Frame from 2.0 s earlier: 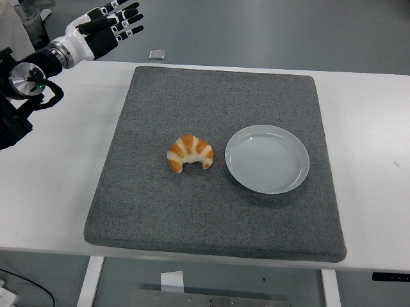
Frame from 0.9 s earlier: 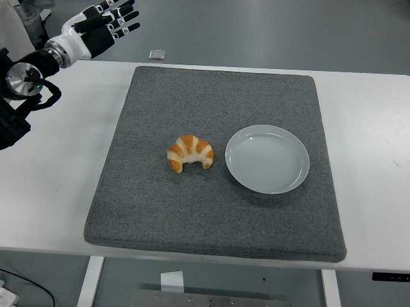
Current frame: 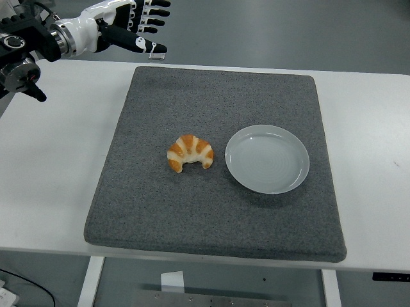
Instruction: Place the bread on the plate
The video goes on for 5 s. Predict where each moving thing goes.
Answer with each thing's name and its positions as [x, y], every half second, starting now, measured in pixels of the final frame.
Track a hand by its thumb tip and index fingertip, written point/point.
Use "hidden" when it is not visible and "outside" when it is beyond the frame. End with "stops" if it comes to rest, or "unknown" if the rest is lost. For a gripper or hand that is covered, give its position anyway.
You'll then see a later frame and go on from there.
black and white robot hand: [167, 49]/[170, 4] [170, 67]/[182, 22] [177, 95]/[199, 52] [186, 132]/[214, 94] [191, 148]/[220, 112] [189, 161]/[219, 128] [190, 166]/[219, 133] [191, 166]/[219, 132] [191, 165]/[215, 140] [192, 163]/[212, 144] [191, 161]/[210, 146]

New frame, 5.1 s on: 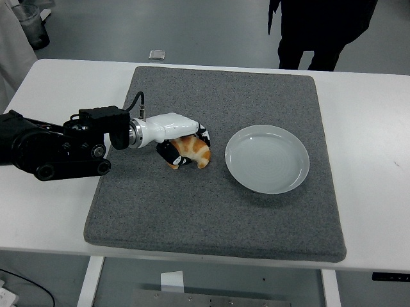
croissant: [188, 150] [184, 131] [188, 100] [199, 77] [217, 70] [241, 77] [258, 89] [260, 111] [261, 129] [260, 143] [261, 151]
black and white robot hand: [191, 161]/[209, 146] [185, 141]/[205, 127] [190, 110]/[211, 95] [201, 89]/[224, 73] [218, 83]/[242, 66] [243, 89]/[268, 73] [260, 102]/[286, 86] [262, 123]/[286, 108] [262, 140]/[285, 127] [261, 154]/[283, 141] [262, 162]/[283, 149]

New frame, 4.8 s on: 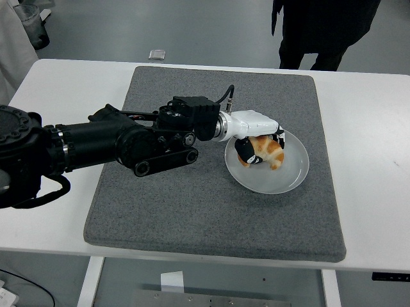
black and white robot hand: [262, 161]/[283, 148] [262, 163]/[283, 151] [259, 167]/[285, 151] [263, 177]/[301, 145] [276, 150]/[308, 104] [267, 99]/[282, 48] [229, 43]/[229, 0] [178, 17]/[173, 0] [150, 3]/[139, 0] [136, 12]/[127, 0] [135, 13]/[126, 0]

